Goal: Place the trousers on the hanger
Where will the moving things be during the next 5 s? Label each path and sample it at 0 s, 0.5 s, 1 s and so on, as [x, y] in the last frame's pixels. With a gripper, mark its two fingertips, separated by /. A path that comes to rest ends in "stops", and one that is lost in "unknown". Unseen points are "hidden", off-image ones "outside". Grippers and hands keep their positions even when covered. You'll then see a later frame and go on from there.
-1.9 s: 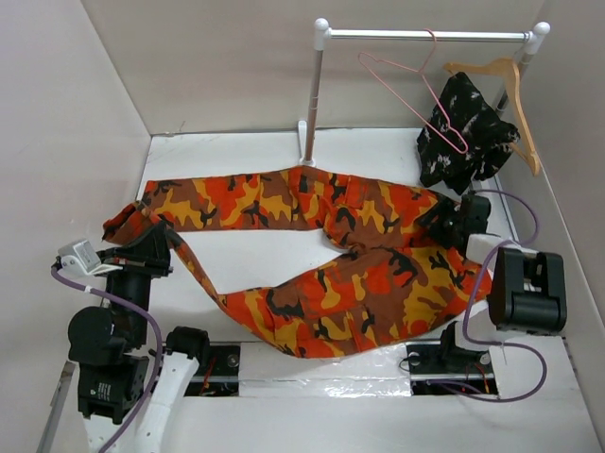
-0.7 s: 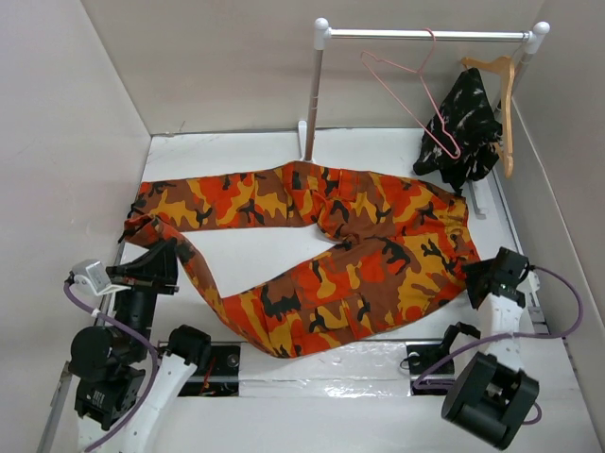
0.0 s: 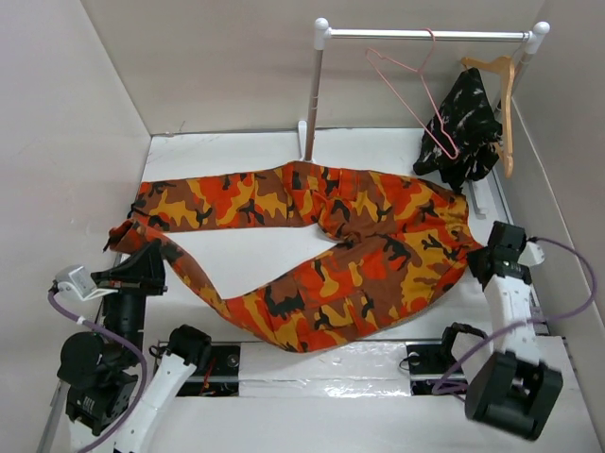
orange camouflage trousers: [324, 250] [323, 256] [335, 249] [317, 225] [323, 219] [330, 213] stops
black and white patterned garment: [460, 132] [460, 132] [460, 132] [460, 132] [460, 131] [459, 128] [457, 125] [456, 121] [454, 112] [455, 125] [456, 140]
wooden hanger: [496, 100] [496, 100] [496, 100] [496, 100] [496, 99] [496, 96] [494, 93] [493, 92] [491, 85] [488, 93] [486, 109]
robot's left gripper: [155, 236]/[157, 236] [110, 234]/[112, 232] [171, 194]/[173, 192] [113, 209]/[115, 207] [113, 188]/[115, 186] [125, 179]/[127, 177] [101, 182]/[103, 179] [123, 195]/[125, 193] [138, 174]/[141, 173] [139, 192]/[157, 178] [155, 229]/[174, 212]
robot's right gripper: [473, 261]/[473, 261] [508, 244]/[508, 244] [489, 232]/[489, 232] [495, 221]/[495, 221] [495, 203]/[495, 203] [489, 184]/[489, 184] [489, 180]/[489, 180] [486, 177]/[486, 177] [477, 178]/[477, 178] [471, 162]/[484, 184] [458, 193]/[473, 216]

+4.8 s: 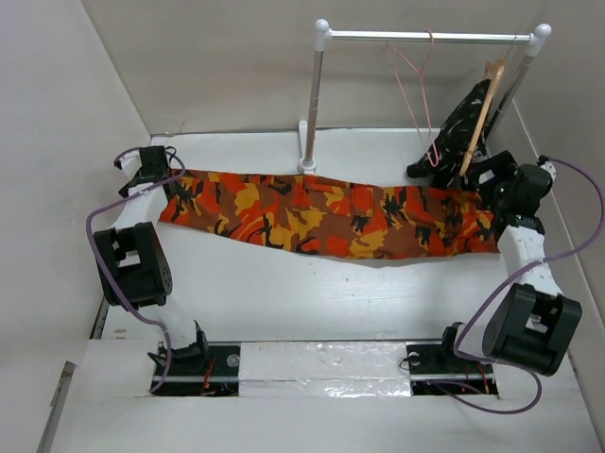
orange camouflage trousers: [332, 215] [333, 215] [334, 215] [322, 230] [313, 248] [312, 251] [292, 251] [271, 249] [304, 229] [321, 229] [308, 241]
robot's left gripper: [148, 212]/[166, 195] [166, 230]/[184, 214] [171, 225]/[185, 213] [169, 228]/[171, 226] [151, 233]/[167, 220] [265, 206]/[268, 205] [278, 265]/[280, 264] [281, 281]/[283, 280] [322, 279]/[324, 278] [367, 283]/[374, 284] [255, 221]/[272, 214]
robot's right gripper: [468, 166]/[483, 188] [469, 216]/[483, 240] [469, 238]/[473, 247] [482, 245]/[482, 245] [489, 245]/[501, 271] [482, 258]/[489, 283] [439, 237]/[439, 237] [358, 223]/[358, 223] [382, 157]/[382, 157] [391, 148]/[391, 148] [318, 162]/[318, 162]

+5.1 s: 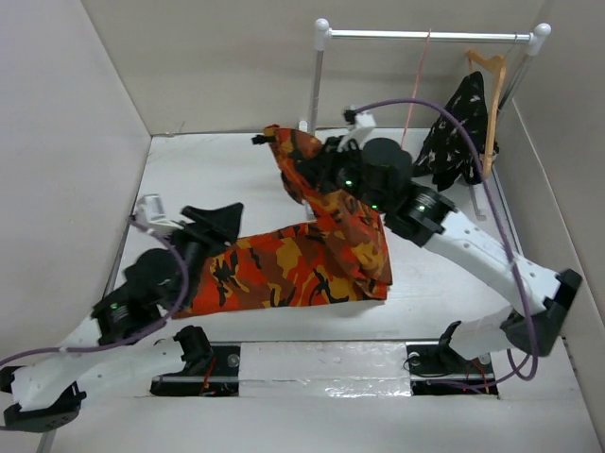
orange camouflage trousers: [304, 243] [261, 272] [261, 272] [261, 272] [272, 264] stops
robot's left gripper: [227, 212]/[243, 204] [175, 217]/[190, 207] [246, 255]/[268, 249] [251, 273]/[270, 264] [252, 252]/[270, 242] [260, 228]/[271, 224] [277, 225]/[282, 224] [305, 225]/[307, 225] [313, 236]/[315, 237] [309, 233]/[312, 234] [302, 229]/[317, 233]
robot's right gripper: [293, 165]/[293, 165] [184, 282]/[207, 264] [327, 218]/[344, 217] [341, 237]/[359, 239] [361, 239]/[361, 239] [355, 243]/[358, 243] [366, 272]/[366, 272] [407, 150]/[407, 150] [389, 117]/[405, 123] [391, 117]/[391, 117] [400, 127]/[400, 127]

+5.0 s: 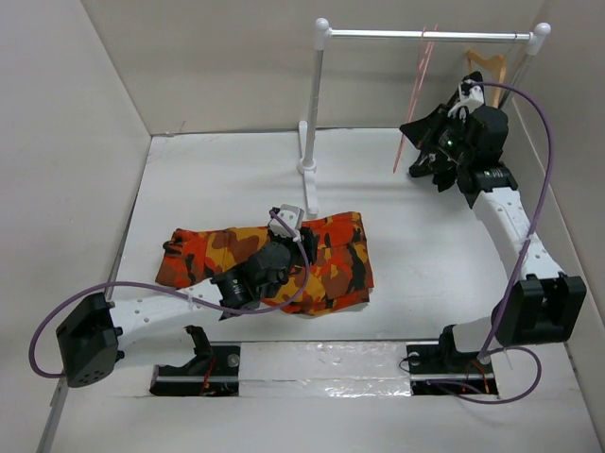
orange camouflage trousers: [272, 264] [272, 264] [272, 264] [272, 264] [272, 264] [272, 264] [272, 264] [274, 264] [284, 265] [324, 258] [334, 257]
pink wire hanger: [416, 94] [399, 166] [393, 211] [388, 225] [383, 233] [376, 240] [369, 255] [364, 262] [349, 262] [329, 268] [318, 268]
robot's left gripper: [302, 229]/[317, 233] [308, 224]/[331, 230] [357, 206]/[382, 212] [372, 204]/[392, 209] [383, 206]/[387, 207] [370, 219]/[373, 219] [360, 236]/[363, 235] [351, 242]/[354, 241] [338, 243]/[340, 242] [314, 251]/[317, 250] [307, 248]/[310, 248]
robot's right gripper: [400, 127]/[400, 127] [388, 192]/[388, 192] [382, 249]/[382, 249] [379, 257]/[379, 257] [377, 258]/[377, 258] [377, 263]/[391, 263] [374, 256]/[380, 257] [353, 256]/[362, 257] [369, 254]/[369, 254] [418, 236]/[418, 236] [415, 236]/[422, 239]

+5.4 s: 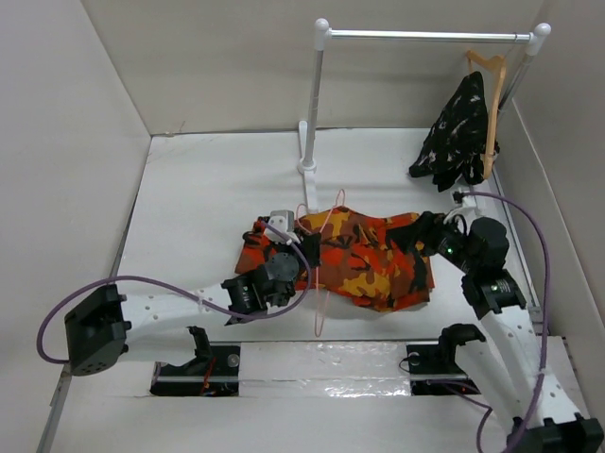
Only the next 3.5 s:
orange camouflage trousers: [340, 257] [344, 246] [342, 253] [340, 234] [378, 165] [371, 147] [389, 145] [376, 143]
pink wire hanger: [322, 254] [327, 225] [330, 221] [345, 198] [382, 110] [384, 95] [390, 94] [385, 94]
robot's left gripper: [316, 232]/[319, 231] [325, 193]/[329, 193] [328, 189]/[331, 189] [301, 170]/[334, 173] [245, 200]/[273, 201] [240, 221]/[266, 220] [245, 227]/[271, 226] [245, 229]/[272, 228]
robot's right gripper: [386, 230]/[404, 228] [306, 256]/[322, 247] [296, 238]/[296, 238] [316, 213]/[316, 213] [346, 126]/[346, 126] [360, 108]/[360, 108] [370, 105]/[370, 105] [380, 105]/[400, 113]

